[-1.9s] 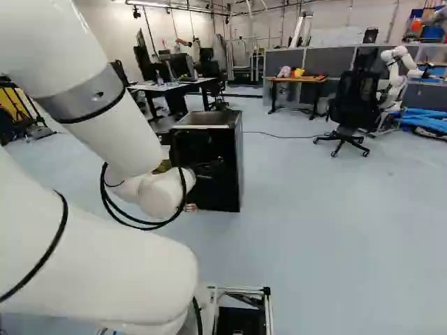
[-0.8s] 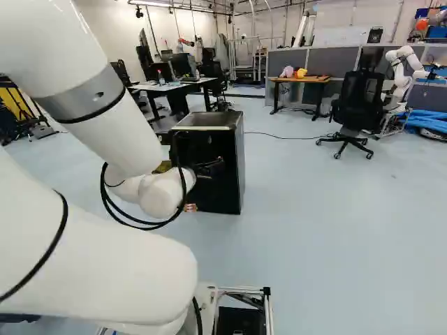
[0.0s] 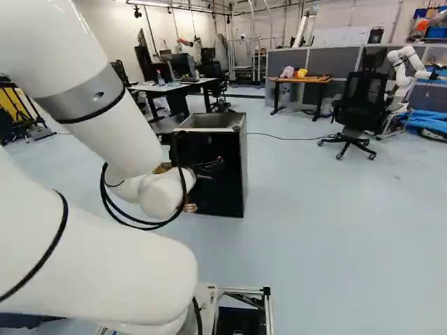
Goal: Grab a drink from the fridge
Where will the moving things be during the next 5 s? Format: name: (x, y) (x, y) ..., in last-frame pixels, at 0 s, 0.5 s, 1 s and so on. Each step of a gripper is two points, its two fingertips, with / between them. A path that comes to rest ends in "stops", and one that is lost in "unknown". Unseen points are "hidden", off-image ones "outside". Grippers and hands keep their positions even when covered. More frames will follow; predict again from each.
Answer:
black mini fridge door: (210, 174) (212, 175) (216, 177) (219, 179) (219, 180) (224, 182) (229, 183) (234, 185) (239, 187) (243, 188) (245, 189)

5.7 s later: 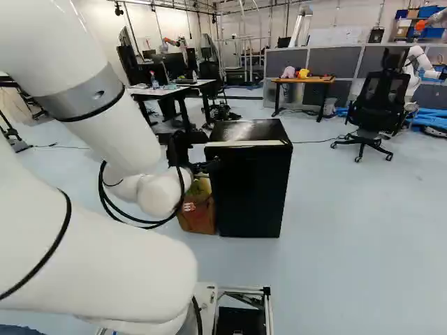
black gripper with orange fingertips: (191, 153)/(219, 159) (187, 151)/(215, 157) (183, 149)/(211, 155) (183, 150)/(211, 156) (185, 152)/(213, 159) (188, 153)/(214, 161) (190, 153)/(214, 162) (192, 151)/(213, 161) (195, 150)/(214, 161) (199, 149)/(216, 161) (203, 147)/(217, 161)

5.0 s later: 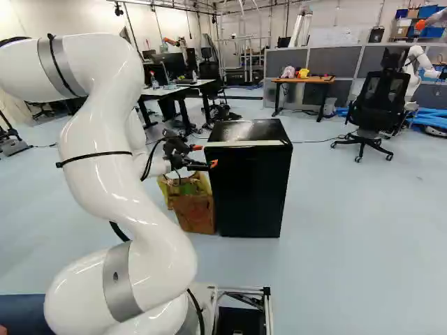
black gripper with orange fingertips: (203, 147)/(217, 161) (205, 147)/(219, 163) (206, 147)/(219, 163) (206, 148)/(219, 162) (206, 148)/(220, 163) (207, 149)/(221, 164) (208, 150)/(221, 165) (208, 152)/(222, 168) (209, 154)/(223, 171) (209, 156)/(223, 174) (212, 160)/(226, 180)

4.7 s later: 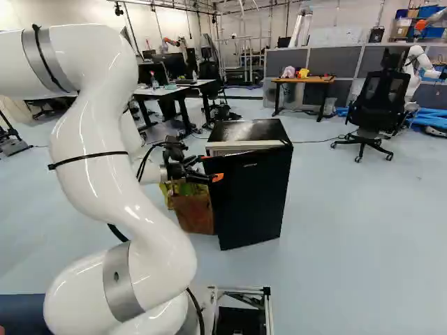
black mini fridge door: (249, 197) (250, 200) (252, 204) (256, 207) (261, 210) (266, 213) (273, 217) (282, 222) (298, 224) (309, 224) (314, 223)
black gripper with orange fingertips: (210, 157)/(223, 175) (214, 162)/(227, 183) (221, 169)/(231, 193) (232, 177)/(236, 204) (243, 185)/(242, 214) (255, 190)/(249, 221) (271, 191)/(259, 222) (288, 191)/(272, 221) (307, 192)/(286, 220) (325, 190)/(301, 218) (332, 187)/(311, 216)

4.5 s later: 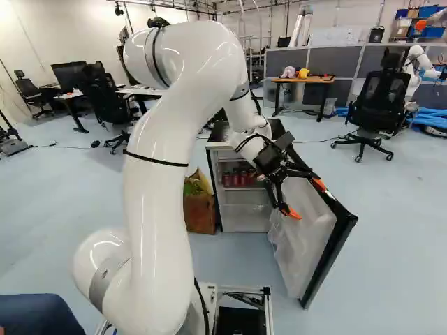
black gripper with orange fingertips: (325, 190)/(301, 218) (332, 187)/(311, 216) (335, 181)/(321, 212) (326, 172)/(327, 204) (310, 165)/(323, 193) (290, 163)/(310, 187) (274, 166)/(297, 183) (261, 168)/(284, 179) (251, 169)/(275, 177) (241, 169)/(266, 174) (232, 174)/(257, 177)

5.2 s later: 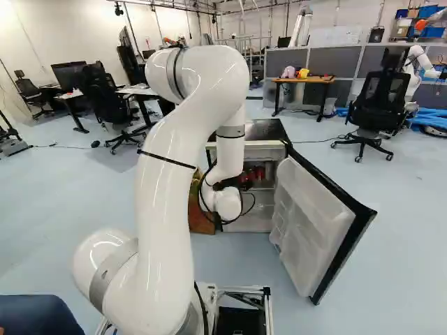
black gripper with orange fingertips: (228, 177)/(253, 179) (229, 183)/(254, 185) (233, 187)/(256, 189) (235, 187)/(259, 188) (237, 185)/(261, 186) (238, 180)/(261, 181) (238, 178)/(261, 180) (237, 177)/(260, 178) stops

